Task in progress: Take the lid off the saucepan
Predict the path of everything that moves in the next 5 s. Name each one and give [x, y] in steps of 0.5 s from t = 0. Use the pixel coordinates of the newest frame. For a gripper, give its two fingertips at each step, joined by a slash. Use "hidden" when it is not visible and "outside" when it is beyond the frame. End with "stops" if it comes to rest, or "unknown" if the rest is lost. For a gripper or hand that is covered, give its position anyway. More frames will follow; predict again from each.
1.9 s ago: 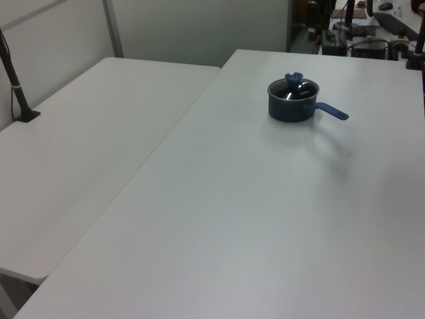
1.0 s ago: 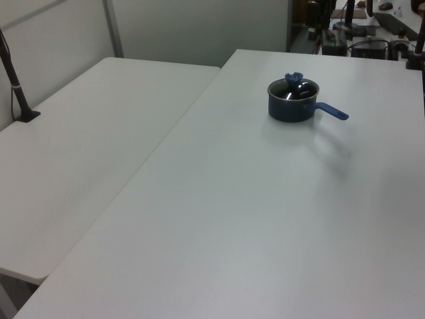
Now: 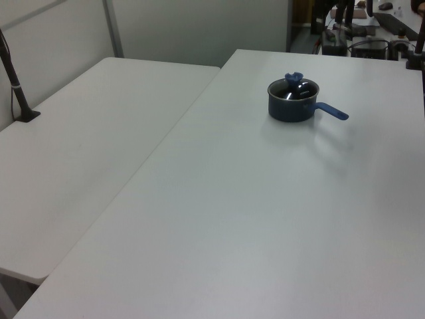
glass lid with blue knob: [294, 88] [294, 88] [294, 88] [294, 88] [294, 88] [294, 88] [294, 88] [294, 88] [298, 82] [299, 76] [297, 83]
gripper: [338, 23]/[321, 31] [327, 37]/[309, 41] [305, 66]/[284, 70] [302, 71]/[283, 77] [303, 75]/[284, 81] [304, 75]/[285, 80] [305, 76]/[286, 80] [303, 77]/[287, 81] [307, 70]/[291, 74] [307, 64]/[292, 68] [304, 69]/[288, 74]

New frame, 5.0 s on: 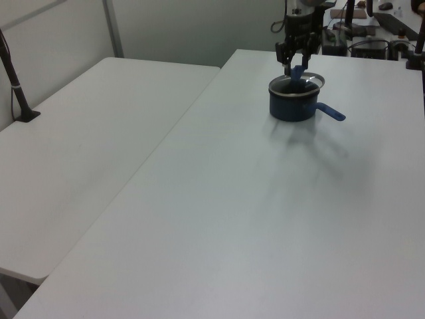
glass lid with blue knob: [297, 84] [287, 100] [268, 117] [269, 143] [271, 157] [272, 159] stops
gripper: [304, 70]/[289, 75] [295, 85]/[279, 92] [275, 103]/[260, 109] [274, 133]/[259, 141] [279, 144]/[264, 152] [280, 146]/[265, 154] [280, 146]/[265, 154] [284, 145]/[263, 157] [280, 128]/[259, 138] [304, 80]/[288, 91] [309, 69]/[301, 83]

